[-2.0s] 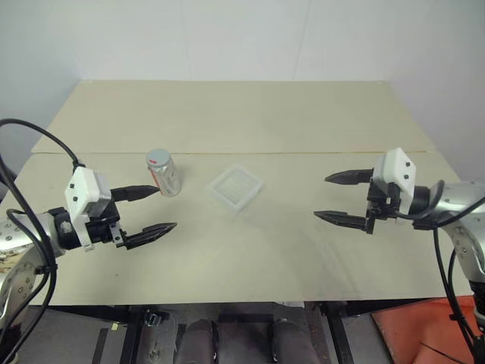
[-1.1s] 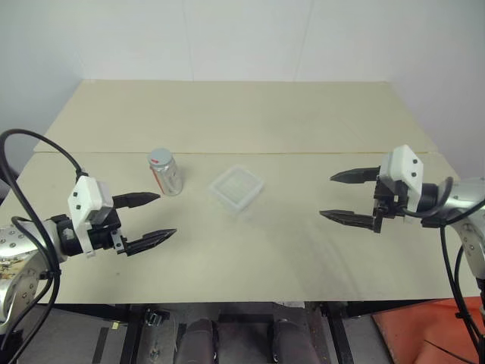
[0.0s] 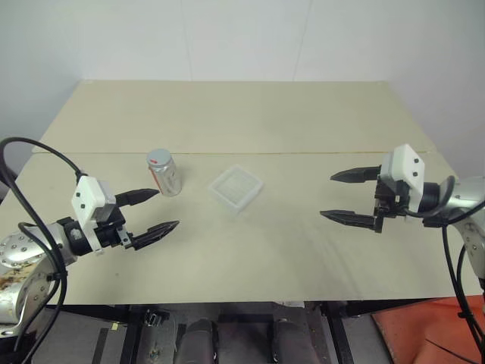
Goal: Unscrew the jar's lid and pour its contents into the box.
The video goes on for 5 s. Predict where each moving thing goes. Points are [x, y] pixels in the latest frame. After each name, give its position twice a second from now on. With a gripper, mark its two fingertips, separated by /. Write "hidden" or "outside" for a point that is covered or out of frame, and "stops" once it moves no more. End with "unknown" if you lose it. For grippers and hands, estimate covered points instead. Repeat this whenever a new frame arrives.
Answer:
silver can-shaped jar: [164, 174] [169, 172] [169, 172] [169, 172] [169, 172] [173, 171] [199, 172] [216, 171] [233, 169] [240, 169] [239, 174]
grey lid with red arrow: [158, 158] [164, 156] [164, 156] [164, 156] [164, 156] [170, 155] [195, 150] [213, 148] [232, 146] [239, 147] [238, 152]
left gripper: [160, 191]/[180, 221] [142, 194]/[173, 205] [147, 175]/[178, 184] [156, 167]/[184, 178] [157, 163]/[185, 174] [164, 163]/[184, 171] [196, 163]/[211, 180] [215, 162]/[227, 179] [233, 161]/[243, 178] [240, 161]/[249, 178] [239, 164]/[248, 183]
right gripper: [330, 178]/[320, 212] [327, 180]/[318, 215] [323, 179]/[313, 214] [322, 181]/[312, 217] [321, 181]/[311, 218] [317, 181]/[308, 220] [288, 149]/[277, 190] [269, 139]/[255, 176] [250, 129]/[232, 162] [240, 130]/[223, 156] [235, 137]/[224, 159]

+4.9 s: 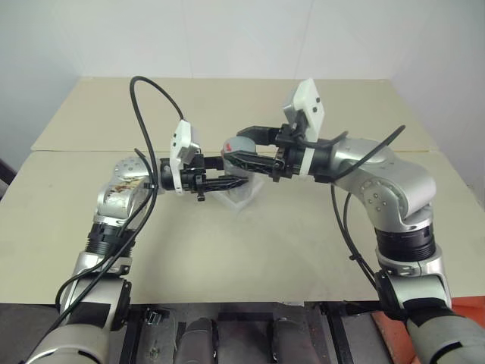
silver can-shaped jar: [239, 171] [237, 183] [234, 195] [227, 193] [227, 177] [226, 170] [226, 171] [224, 171] [220, 171] [215, 168] [228, 167]
grey lid with red arrow: [239, 149] [237, 163] [234, 176] [226, 174] [226, 156] [226, 150] [226, 151] [224, 151] [219, 151] [214, 146] [227, 146]
left gripper: [239, 162]/[249, 180] [237, 173]/[245, 195] [234, 183]/[242, 209] [227, 183]/[235, 203] [226, 167]/[236, 183] [225, 161]/[236, 175] [224, 162]/[234, 177] [222, 163]/[233, 178] [217, 163]/[229, 178] [213, 158]/[227, 173] [225, 159]/[237, 174]
right gripper: [236, 134]/[223, 155] [231, 146]/[229, 175] [225, 158]/[235, 195] [231, 145]/[230, 181] [234, 133]/[213, 158] [232, 131]/[205, 153] [233, 135]/[207, 158] [239, 139]/[215, 162] [250, 142]/[228, 166] [257, 145]/[236, 171] [224, 123]/[196, 146]

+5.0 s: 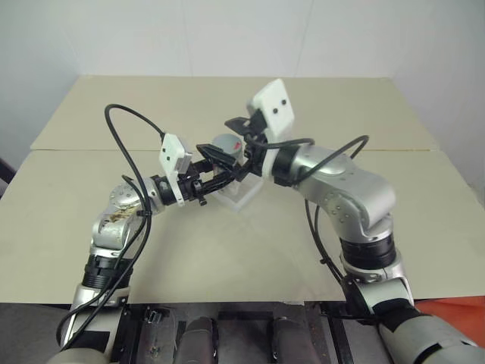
grey lid with red arrow: [227, 146] [226, 146] [222, 148] [218, 149] [220, 149] [226, 146] [226, 145] [224, 146] stops
right gripper: [224, 123]/[196, 146] [230, 127]/[201, 147] [238, 132]/[212, 155] [259, 127]/[231, 148] [258, 113]/[230, 132] [234, 121]/[205, 140] [234, 129]/[205, 148] [239, 133]/[211, 154] [241, 134]/[215, 157] [242, 134]/[218, 160] [231, 134]/[210, 157]

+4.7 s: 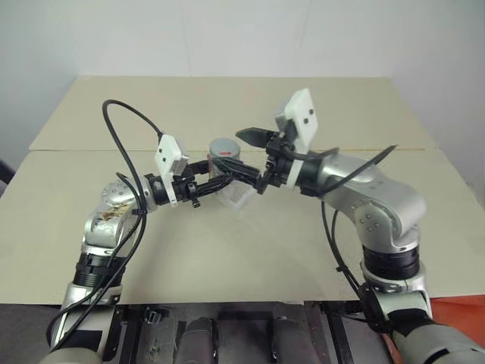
silver can-shaped jar: [224, 170] [225, 170] [222, 170] [206, 169] [197, 163] [199, 154] [204, 132] [231, 127] [239, 133] [210, 107] [181, 141]
grey lid with red arrow: [224, 149] [224, 149] [232, 146] [270, 135] [299, 164] [298, 184] [301, 185] stops
left gripper: [222, 163]/[234, 177] [222, 163]/[235, 177] [220, 163]/[232, 177] [204, 161]/[217, 175] [195, 155]/[209, 169] [198, 147]/[211, 161] [205, 129]/[215, 133] [237, 128]/[243, 122] [243, 131]/[249, 130] [211, 111]/[217, 95] [174, 136]/[193, 141]
right gripper: [235, 134]/[211, 159] [229, 135]/[208, 155] [232, 133]/[214, 150] [269, 124]/[252, 137] [301, 152]/[284, 162] [303, 167]/[286, 183] [302, 166]/[285, 191] [296, 162]/[284, 192] [294, 160]/[282, 190] [292, 158]/[280, 187] [293, 158]/[281, 186]

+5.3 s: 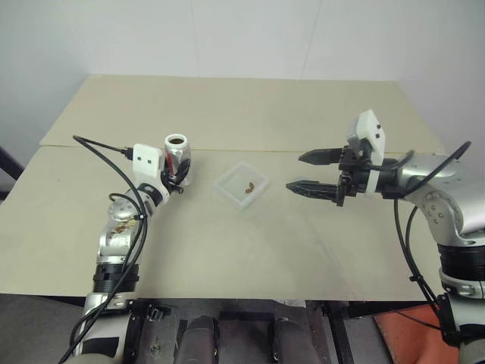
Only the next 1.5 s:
silver can-shaped jar: [178, 160] [182, 171] stops
left gripper: [169, 153]/[189, 159] [169, 161]/[200, 169] [162, 174]/[192, 184] [149, 183]/[171, 208]
right gripper: [299, 158]/[286, 185] [299, 158]/[287, 186] [298, 159]/[286, 187] [300, 166]/[288, 195]

